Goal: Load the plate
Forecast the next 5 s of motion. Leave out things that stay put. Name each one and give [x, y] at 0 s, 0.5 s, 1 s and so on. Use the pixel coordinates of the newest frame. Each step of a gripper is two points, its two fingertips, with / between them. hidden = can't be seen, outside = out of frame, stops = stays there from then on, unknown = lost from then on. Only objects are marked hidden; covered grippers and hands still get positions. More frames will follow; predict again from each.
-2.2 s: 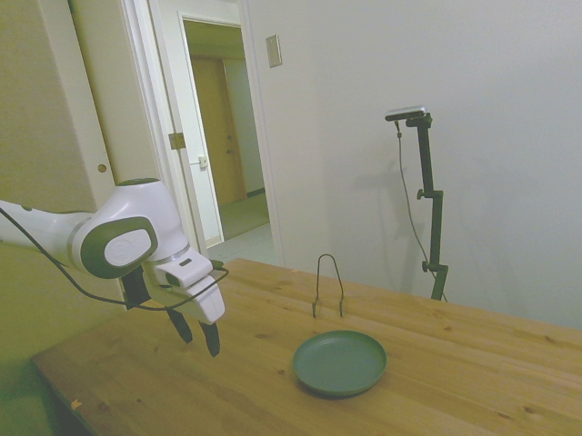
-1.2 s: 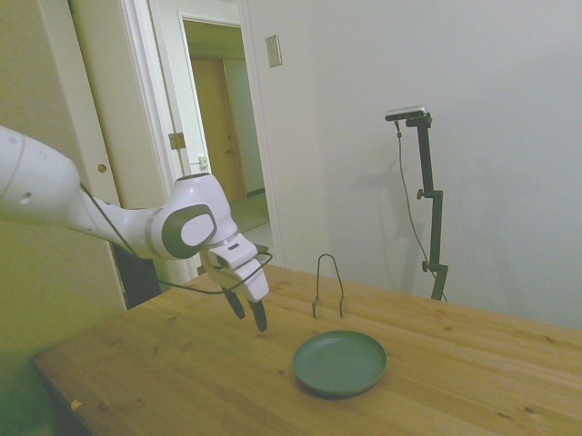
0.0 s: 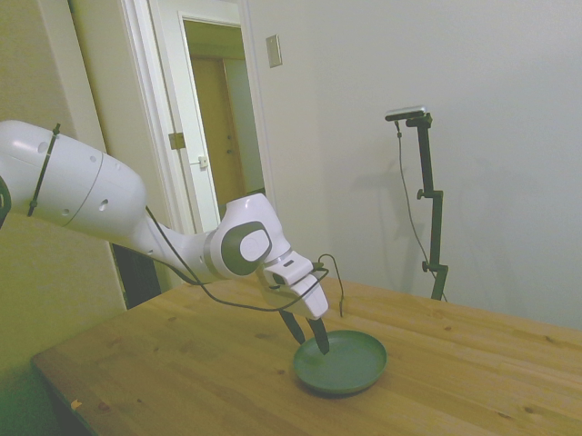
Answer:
green plate: [340, 362] [341, 360] [343, 362] [344, 363] [345, 363] [341, 366] [326, 364] [312, 321] [298, 279] [304, 254] [308, 249]
gripper: [323, 348]/[302, 339] [321, 345]/[300, 336] [313, 355]/[291, 344] [315, 356]/[294, 345] [313, 355]/[297, 348] [308, 352]/[304, 350] [302, 338]/[302, 338] [278, 276]/[278, 276] [265, 236]/[265, 236] [284, 229]/[284, 229] [283, 222]/[283, 222]

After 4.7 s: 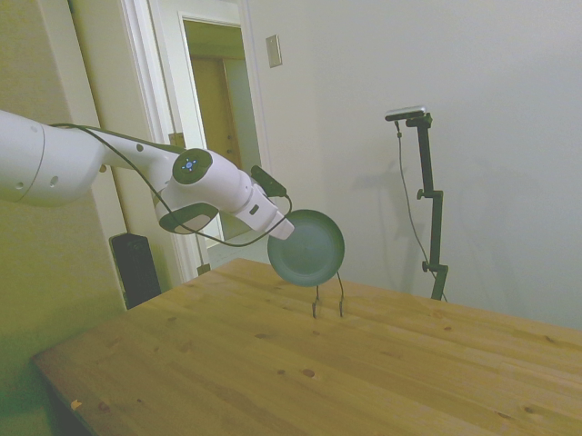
green plate: [306, 248] [308, 249] [324, 245] [325, 250] [328, 257] [332, 261] [333, 264] [334, 266] [321, 264] [327, 269] [334, 272]
gripper: [282, 221]/[282, 221] [283, 222]/[283, 222] [293, 214]/[293, 214] [297, 227]/[297, 226] [301, 233]/[301, 233] [304, 235]/[304, 235] [300, 238]/[300, 238] [308, 242]/[308, 242] [297, 240]/[297, 240] [296, 242]/[296, 242] [312, 253]/[311, 252]

